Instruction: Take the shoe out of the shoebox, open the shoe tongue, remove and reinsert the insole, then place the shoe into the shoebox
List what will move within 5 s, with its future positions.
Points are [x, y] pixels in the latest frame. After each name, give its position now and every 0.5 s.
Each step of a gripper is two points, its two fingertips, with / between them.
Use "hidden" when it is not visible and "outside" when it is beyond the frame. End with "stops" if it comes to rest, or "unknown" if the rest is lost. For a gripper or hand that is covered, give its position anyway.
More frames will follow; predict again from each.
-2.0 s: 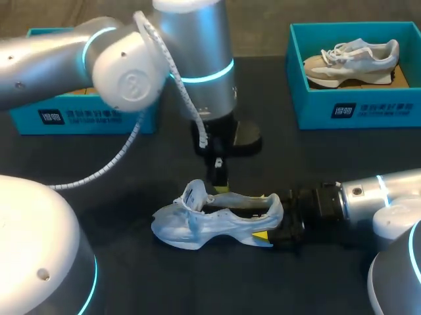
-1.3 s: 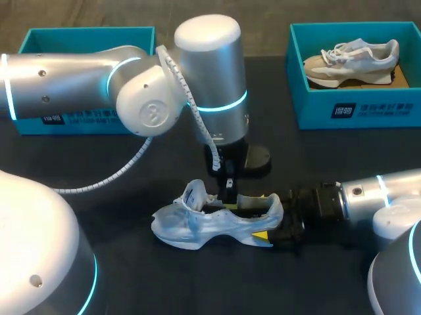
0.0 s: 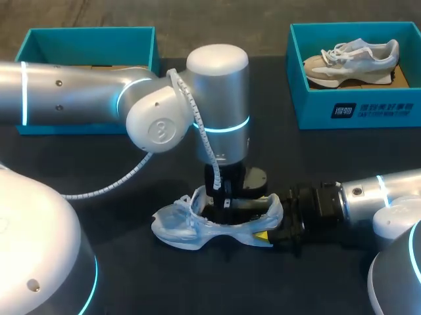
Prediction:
blue and black insole: [220, 222] [220, 222] [220, 222] [220, 222] [220, 222] [220, 222] [220, 222] [220, 220] [220, 216] [219, 214] [219, 212]
robot's left gripper: [226, 228]/[226, 229] [227, 223]/[225, 234] [229, 219]/[229, 232] [226, 218]/[226, 230] [222, 221]/[222, 234] [222, 215]/[222, 219] [225, 215]/[225, 217] [223, 217]/[223, 218] [223, 208]/[222, 209] [223, 203]/[222, 204] [220, 198]/[220, 199]

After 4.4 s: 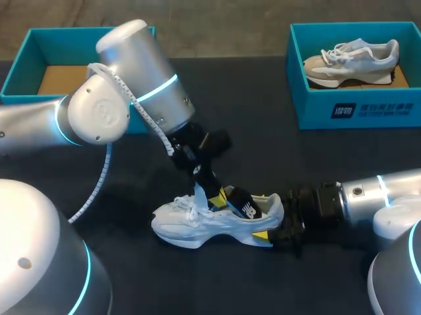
robot's left gripper: [223, 204]/[223, 204] [220, 199]/[219, 200] [222, 194]/[220, 200] [227, 188]/[225, 202] [227, 190]/[224, 207] [231, 193]/[227, 211] [231, 192]/[226, 210] [232, 195]/[227, 213] [236, 196]/[232, 210] [236, 196]/[234, 203] [234, 199]/[234, 200]

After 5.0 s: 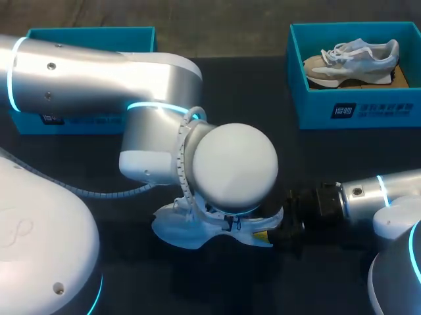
blue and black insole: hidden hidden hidden [224, 207] [224, 208] [225, 208] [227, 209] [233, 206] [235, 203] stops
robot's left gripper: [234, 199]/[234, 200] [234, 195]/[234, 196] [228, 189]/[228, 190] [226, 191]/[226, 192] [227, 186]/[227, 200] [234, 187]/[231, 205] [245, 187]/[240, 205] [250, 194]/[250, 196] [245, 191]/[245, 192] [250, 189]/[250, 190] [256, 182]/[256, 198]

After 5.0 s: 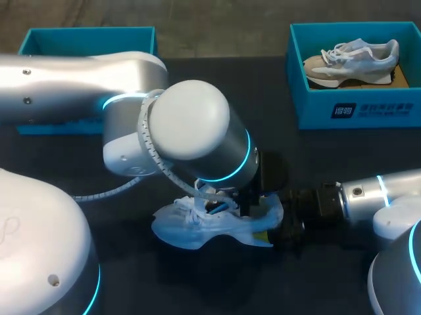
blue and black insole: [236, 202] [236, 205] hidden hidden hidden [241, 212] [240, 208] [249, 197] [263, 178] [265, 160] [258, 147]
robot's left gripper: [256, 182]/[256, 198] [257, 188]/[257, 206] [254, 192]/[254, 211] [252, 197]/[251, 216] [256, 196]/[255, 212] [255, 196]/[255, 205] [257, 197]/[257, 199] [273, 186]/[273, 188] [289, 163]/[290, 165] [289, 135]/[290, 137] [280, 119]/[280, 121]

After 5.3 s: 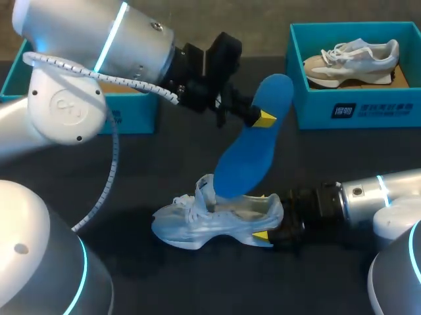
blue and black insole: [253, 139] [250, 131] [244, 118] [235, 115] [226, 113] [220, 112] stops
robot's left gripper: [272, 120]/[273, 121] [274, 109]/[274, 111] [252, 90]/[252, 92] [246, 83]/[246, 85] [233, 85]/[233, 86] [228, 82]/[228, 84] stops
robot's right gripper: [253, 235]/[252, 209] [253, 235]/[252, 209] [253, 235]/[252, 209] [253, 235]/[252, 209] [253, 235]/[252, 209] [253, 235]/[252, 209] [263, 237]/[262, 206] [284, 231]/[282, 199] [283, 222]/[281, 189] [268, 215]/[267, 182] [265, 218]/[266, 185]

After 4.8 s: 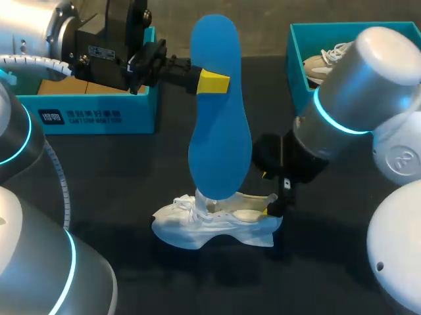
white sneaker: [217, 221] [217, 221] [217, 221] [217, 221] [217, 221] [217, 221] [217, 222] [221, 215] [229, 209] [232, 203] [245, 198]
robot's right gripper: [267, 214]/[267, 181] [264, 220]/[265, 187] [260, 219]/[260, 187] [252, 206]/[252, 174] [239, 209]/[239, 178] [231, 213]/[231, 186] [232, 208]/[232, 202] [235, 203]/[235, 202] [248, 196]/[248, 195] [248, 196]/[248, 195] [260, 196]/[261, 196]

